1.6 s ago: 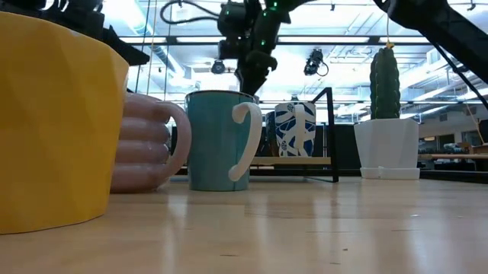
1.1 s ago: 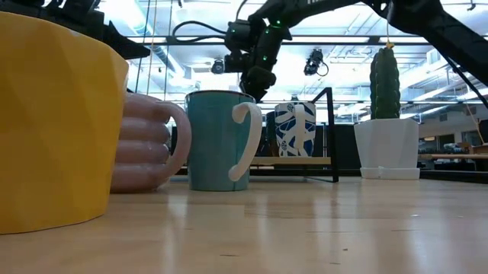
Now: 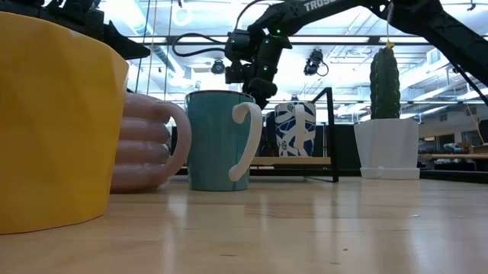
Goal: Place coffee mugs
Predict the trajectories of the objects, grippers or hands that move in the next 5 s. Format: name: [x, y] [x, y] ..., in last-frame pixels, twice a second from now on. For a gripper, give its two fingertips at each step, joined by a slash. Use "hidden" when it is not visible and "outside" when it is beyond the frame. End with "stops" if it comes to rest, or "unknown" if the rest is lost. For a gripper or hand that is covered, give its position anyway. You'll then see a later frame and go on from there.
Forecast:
teal mug with white handle: [223, 141] [223, 141] [223, 141] [223, 141] [223, 141] [223, 141] [223, 141] [223, 141] [223, 141] [224, 141] [226, 129]
robot's right gripper: [244, 125]/[244, 125] [244, 124]/[244, 124] [240, 123]/[241, 123] [237, 122]/[238, 122] [237, 122]/[239, 123] [236, 113]/[239, 114] [222, 94]/[224, 96] [217, 94]/[216, 99] [203, 95]/[203, 101] [216, 126]/[215, 128] [224, 108]/[224, 108]

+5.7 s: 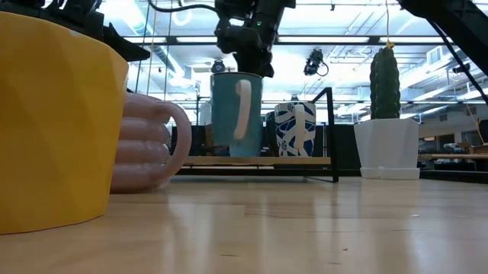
teal mug with white handle: [236, 109] [246, 121] [250, 126] stops
robot's left gripper: [147, 55]/[150, 53] [147, 55]/[150, 53] [147, 55]/[150, 53] [147, 55]/[150, 53] [147, 55]/[150, 53] [147, 55]/[150, 53] [148, 55]/[150, 53] [150, 55]/[149, 50] [151, 72]/[151, 67] [141, 83]/[137, 77] [115, 85]/[103, 82]
robot's right gripper: [239, 95]/[239, 96] [251, 105]/[252, 106] [255, 113]/[259, 114] [256, 114]/[260, 114] [255, 97]/[258, 99] [239, 66]/[242, 68] [246, 61]/[247, 60] [253, 63]/[254, 62] [248, 56]/[250, 55] [252, 66]/[254, 64] [245, 59]/[247, 58]

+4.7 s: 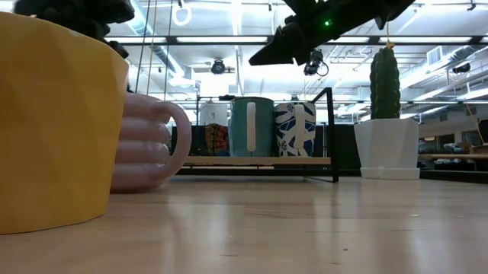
pink ribbed mug: [133, 142] [133, 142] [133, 142] [133, 142] [133, 142] [131, 141] [130, 140] [133, 125] [139, 99] [147, 71] [156, 60]
robot's left gripper: [128, 88]/[120, 84] [110, 80]/[96, 80] [111, 92]/[91, 97] [132, 83]/[102, 94] [134, 78]/[103, 91] [124, 107]/[89, 116] [103, 126]/[87, 129] [90, 106]/[83, 106] [121, 64]/[116, 63] [121, 56]/[117, 56] [135, 46]/[132, 45]
robot's right gripper: [250, 63]/[252, 61] [244, 56]/[245, 56] [244, 59]/[245, 58] [246, 63]/[247, 63] [247, 66]/[248, 66] [247, 64]/[248, 64] [247, 65]/[248, 65] [247, 65]/[248, 65] [269, 71]/[269, 70] [281, 90]/[281, 88] [286, 69]/[287, 68]

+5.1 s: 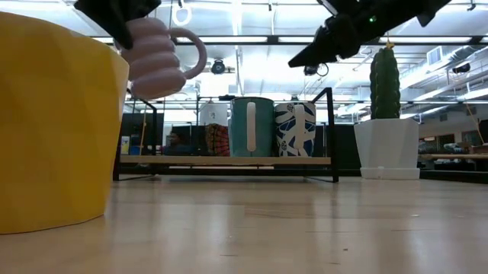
pink ribbed mug: [158, 59] [163, 84] [177, 112] [193, 127] [206, 133] [210, 135] [208, 135] stops
robot's left gripper: [138, 48]/[135, 48] [164, 71]/[164, 70] [188, 97]/[188, 96] [204, 122]/[205, 122] [216, 125]/[218, 125] [218, 125]/[219, 124] [217, 125]/[220, 123] [215, 118]/[219, 116] [221, 107]/[225, 106] [222, 125]/[227, 124] [214, 125]/[219, 126]
robot's right gripper: [288, 65]/[288, 65] [288, 57]/[288, 57] [286, 54]/[286, 54] [286, 53]/[286, 53] [286, 53]/[286, 53] [286, 51]/[285, 51] stops

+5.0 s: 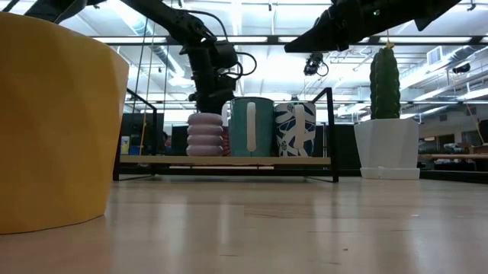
robot's left gripper: [214, 125]/[219, 126] [211, 112]/[214, 113] [186, 114]/[187, 114] [179, 122]/[178, 121] [188, 125]/[186, 125] [193, 125]/[190, 124] [193, 81]/[190, 78] [156, 43]/[148, 29] [98, 54]/[83, 29] outside outside
robot's right gripper: [285, 48]/[284, 49] [285, 48]/[284, 49] [285, 46]/[284, 48] [285, 47]/[284, 48] [285, 47]/[284, 48] [285, 47]/[284, 48] [284, 43]/[283, 44] [281, 36]/[281, 36] [279, 27]/[280, 27] [284, 45]/[284, 47] [304, 32]/[303, 36]

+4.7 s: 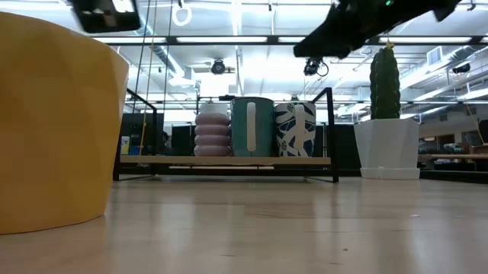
yellow faceted mug: [27, 123] [28, 125] [30, 127] [31, 129] [58, 117] [107, 77] [143, 59] [158, 89] [169, 107] [174, 120] [175, 132]
robot's left gripper: outside outside [56, 46]/[25, 7] [59, 116]/[38, 104] [37, 83]/[35, 81] [79, 74]/[77, 74] [132, 51]/[130, 51] [163, 90]/[162, 90] [165, 101]/[164, 101] [170, 116]/[170, 116] [171, 129]/[170, 129]
robot's right gripper: [293, 52]/[293, 55] [309, 22]/[308, 27] [310, 17]/[308, 22] [309, 15]/[307, 20] [309, 15]/[307, 19] [308, 12]/[306, 17] [306, 20]/[305, 23] [298, 34]/[298, 35] [288, 42]/[289, 42] stops

